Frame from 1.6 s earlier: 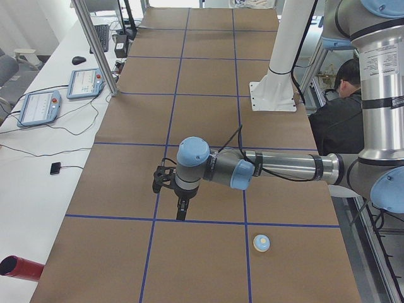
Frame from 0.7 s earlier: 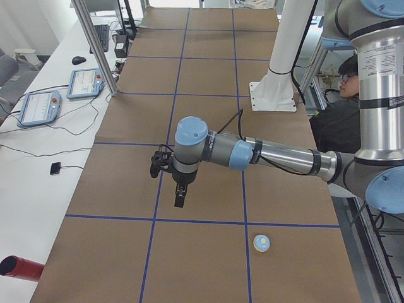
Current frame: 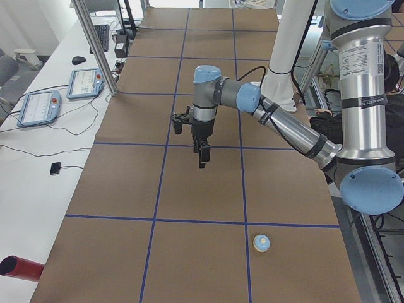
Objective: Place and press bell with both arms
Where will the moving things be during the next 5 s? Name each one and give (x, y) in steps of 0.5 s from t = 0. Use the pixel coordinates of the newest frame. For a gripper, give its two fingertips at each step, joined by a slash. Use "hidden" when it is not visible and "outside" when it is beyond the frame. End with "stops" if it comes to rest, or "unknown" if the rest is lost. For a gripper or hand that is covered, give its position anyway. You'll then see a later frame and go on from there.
robot's left gripper: (201, 168)/(196, 154) (225, 176)/(210, 168) (251, 190)/(230, 189) (262, 203)/(240, 205) (266, 218)/(244, 220) (269, 228)/(248, 230) (271, 231)/(250, 234) (272, 234)/(251, 236) (272, 237)/(252, 239) (271, 239)/(251, 241) (272, 241)/(252, 243)

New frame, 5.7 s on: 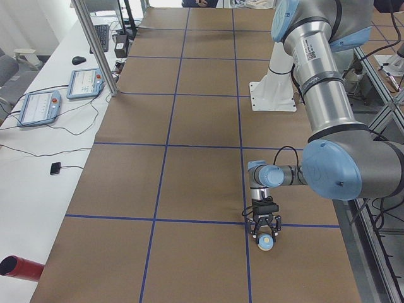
small blue call bell: (265, 242) (255, 218) (245, 193) (217, 160) (186, 125) (182, 102) (180, 87) stops
robot's left gripper: (273, 242)/(258, 244) (277, 223)/(261, 224) (257, 196)/(241, 196) (221, 171)/(208, 168) (188, 128)/(182, 123) (177, 95)/(178, 89) (180, 88)/(184, 82) (183, 87)/(187, 80) (181, 91)/(185, 85) stops

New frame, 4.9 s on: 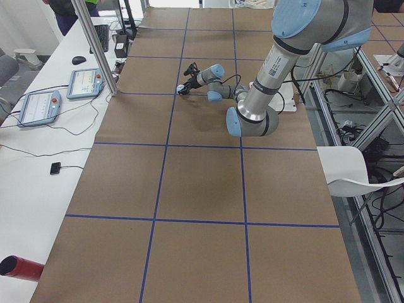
robot's left gripper: (179, 93)/(183, 86) (179, 93)/(184, 85) (172, 90)/(178, 80) (154, 96)/(160, 87) (142, 123)/(149, 113) (148, 143)/(156, 132) (151, 154)/(159, 142) (151, 156)/(160, 145) stops
robot's right gripper: (200, 1)/outside (199, 1)/outside (196, 0)/outside (185, 9)/(184, 5) (178, 31)/(179, 25) (181, 52)/(181, 50) (181, 71)/(181, 71) (179, 82)/(179, 82) (179, 86)/(179, 86) stops

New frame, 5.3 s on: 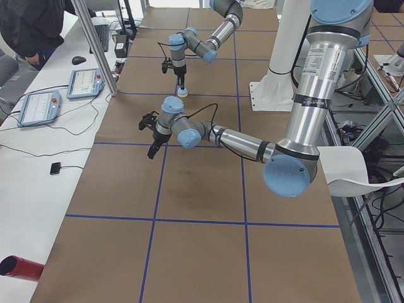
robot's left gripper: (151, 158)/(160, 146) (152, 159)/(161, 147) (153, 173)/(163, 159) (151, 201)/(163, 184) (156, 224)/(167, 203) (160, 226)/(170, 205) (160, 224)/(169, 202) (160, 224)/(169, 202) (163, 225)/(171, 203) stops
robot's right gripper: (182, 88)/(182, 88) (179, 81)/(179, 80) (179, 63)/(180, 56) (181, 44)/(181, 37) (187, 26)/(185, 20) (197, 10)/(196, 6) (200, 1)/outside outside stops

